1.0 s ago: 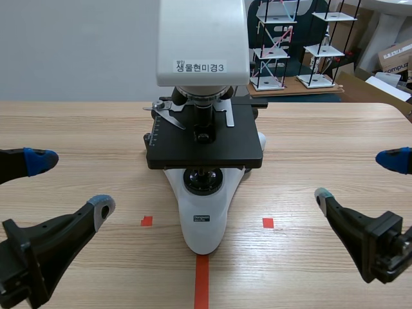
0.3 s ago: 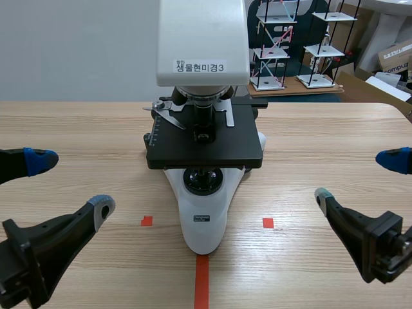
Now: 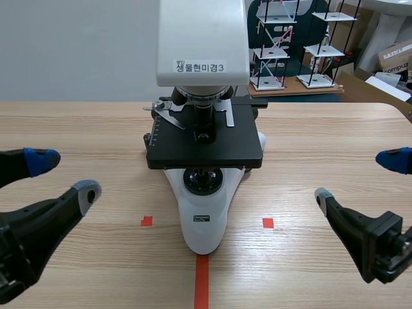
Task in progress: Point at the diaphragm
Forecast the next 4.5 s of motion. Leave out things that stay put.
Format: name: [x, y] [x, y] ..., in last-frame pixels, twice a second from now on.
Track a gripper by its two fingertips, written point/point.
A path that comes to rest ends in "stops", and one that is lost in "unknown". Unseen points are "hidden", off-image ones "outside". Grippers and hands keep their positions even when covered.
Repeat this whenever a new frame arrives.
left gripper: [59, 158]/[97, 187] [61, 205]/[66, 207] [70, 225]/[74, 229] [93, 217]/[98, 220] [117, 208]/[121, 211] [114, 205]/[119, 208] [112, 201]/[117, 205] [110, 198]/[115, 201] [111, 200]/[117, 203] [113, 201]/[118, 204]

